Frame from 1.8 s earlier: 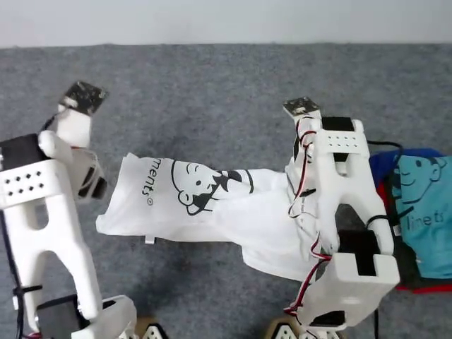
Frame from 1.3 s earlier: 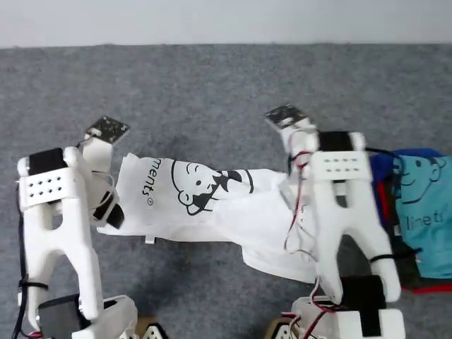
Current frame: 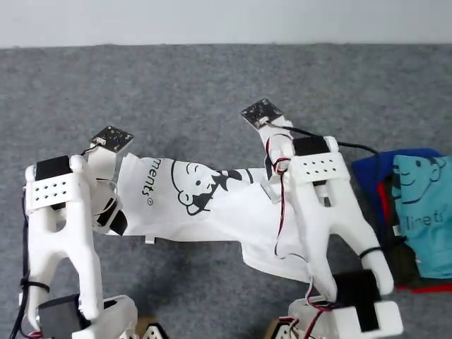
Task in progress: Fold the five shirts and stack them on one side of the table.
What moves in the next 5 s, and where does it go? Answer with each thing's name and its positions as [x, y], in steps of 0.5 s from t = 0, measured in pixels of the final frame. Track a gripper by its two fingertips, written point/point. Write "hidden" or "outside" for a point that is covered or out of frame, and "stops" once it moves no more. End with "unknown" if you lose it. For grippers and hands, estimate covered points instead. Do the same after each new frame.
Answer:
white printed T-shirt: [225, 210] [225, 210] [223, 212] [222, 213] [222, 209] [223, 199] [198, 211] [173, 223] [148, 235] [190, 200] [229, 167]
left gripper: [103, 225]/[121, 235] [106, 226]/[123, 235] [109, 231]/[120, 238] [113, 237]/[118, 240] [98, 215]/[103, 219] [83, 183]/[89, 187] [71, 177]/[78, 182] [59, 171]/[67, 177] [47, 165]/[56, 172] [154, 91]/[163, 96] [194, 65]/[201, 69]
right gripper: [285, 197]/[278, 201] [285, 198]/[278, 201] [285, 198]/[278, 201] [285, 198]/[278, 201] [285, 193]/[278, 196] [290, 148]/[282, 152] [326, 142]/[318, 146] [363, 136]/[354, 140] [400, 129]/[390, 134] [323, 142]/[312, 145] [306, 163]/[291, 170]

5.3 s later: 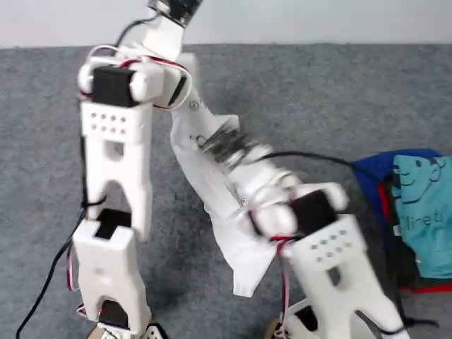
white printed T-shirt: [226, 180] [226, 186] [228, 182] [230, 179] [231, 179] [233, 179] [233, 178] [232, 179] [232, 178] [236, 169] [240, 145]
left gripper: [168, 83]/[174, 86] [174, 103]/[181, 107] [175, 90]/[182, 94] [177, 78]/[183, 81] [177, 78]/[183, 81] [179, 80]/[185, 83] [181, 83]/[187, 86] [181, 83]/[187, 86] [181, 83]/[187, 86] [160, 80]/[166, 84] [142, 62]/[149, 66]
right gripper: [258, 196]/[239, 208] [228, 227]/[209, 239] [225, 213]/[208, 225] [222, 199]/[207, 210] [225, 194]/[211, 204] [236, 189]/[224, 196] [254, 179]/[244, 186] [245, 189]/[236, 194] [242, 177]/[236, 180] [276, 125]/[269, 129] [316, 81]/[308, 83]

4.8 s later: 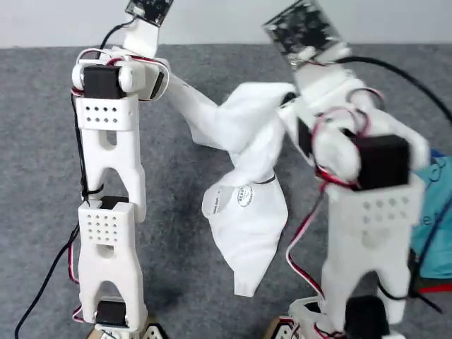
white printed T-shirt: [239, 164] [242, 132] [273, 156] [276, 163] [246, 139] [236, 131] [238, 138] [247, 183] [252, 192] [246, 161] [234, 144]
left gripper: [148, 79]/[154, 83] [122, 39]/[132, 44] [124, 67]/[135, 78] [140, 76]/[149, 86] [149, 42]/[158, 46] [136, 32]/[146, 36] [81, 46]/[93, 57] [60, 102]/[70, 115] [69, 118]/[80, 130] [100, 93]/[110, 99] [128, 87]/[135, 90]
right gripper: [296, 95]/[289, 98] [372, 77]/[359, 81] [435, 102]/[421, 105] [410, 87]/[398, 89] [340, 30]/[328, 33] [331, 19]/[319, 22] [398, 84]/[383, 94] [437, 144]/[432, 152] [451, 135]/[444, 142] [396, 52]/[382, 57] [331, 17]/[320, 20]

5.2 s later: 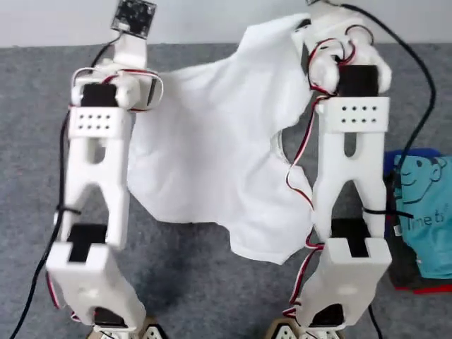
white printed T-shirt: [229, 144] [226, 161] [223, 175] [220, 183] [219, 188] [219, 188] [218, 188] [218, 188] [220, 188] stops
left gripper: [138, 92]/[145, 95] [130, 117]/[136, 120] [123, 141]/[129, 144] [121, 157]/[126, 160] [120, 168]/[125, 170] [120, 168]/[125, 171] [120, 169]/[125, 171] [120, 169]/[125, 172] [120, 169]/[125, 172] [120, 169]/[125, 172] [117, 155]/[123, 157]
right gripper: [312, 20]/[304, 23] [308, 72]/[301, 75] [299, 124]/[291, 128] [266, 177]/[255, 183] [246, 216]/[234, 224] [248, 234]/[235, 244] [249, 252]/[235, 264] [248, 262]/[239, 270] [256, 254]/[250, 259] [257, 258]/[251, 263] [290, 169]/[282, 173]

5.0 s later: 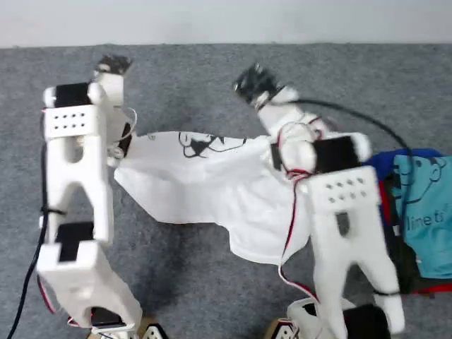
white printed T-shirt: [222, 187] [209, 176] [113, 208] [114, 209] [115, 209] [115, 208] [126, 208] [153, 214] [180, 222] [201, 228] [201, 228]
left gripper: [117, 155]/[123, 157] [62, 112]/[73, 116] [35, 132]/[47, 142] [39, 129]/[51, 137] [44, 126]/[55, 131] [46, 125]/[56, 130] [47, 126]/[57, 130] [54, 135]/[64, 138] [68, 155]/[77, 158] [79, 171]/[88, 174] [79, 171]/[88, 174]
right gripper: [290, 169]/[282, 173] [337, 102]/[327, 107] [451, 144]/[446, 153] [347, 195]/[340, 207] [241, 246]/[233, 261] [186, 264]/[179, 275] [191, 257]/[187, 263] [228, 249]/[221, 256] [250, 249]/[237, 259] [260, 246]/[244, 259] [228, 233]/[213, 246]

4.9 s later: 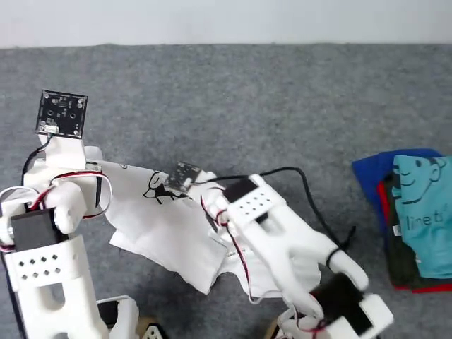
white printed T-shirt: [201, 228] [201, 228] [204, 223] [211, 213] [235, 194] [187, 215] [163, 230] [163, 229] [164, 227] [173, 219] [204, 215]
left gripper: [79, 171]/[88, 174] [79, 171]/[88, 174] [82, 170]/[90, 173] [88, 164]/[96, 167] [97, 143]/[106, 148] [69, 146]/[81, 156] [81, 162]/[92, 167] [88, 157]/[98, 162] [93, 154]/[102, 158] stops
right gripper: [232, 233]/[215, 246] [213, 234]/[202, 244] [234, 202]/[226, 208] [264, 163]/[257, 168] [344, 116]/[336, 120] [451, 120]/[446, 124] [327, 126]/[316, 131] [255, 199]/[246, 208] [199, 255]/[193, 264] [223, 240]/[217, 246] [282, 241]/[273, 246]

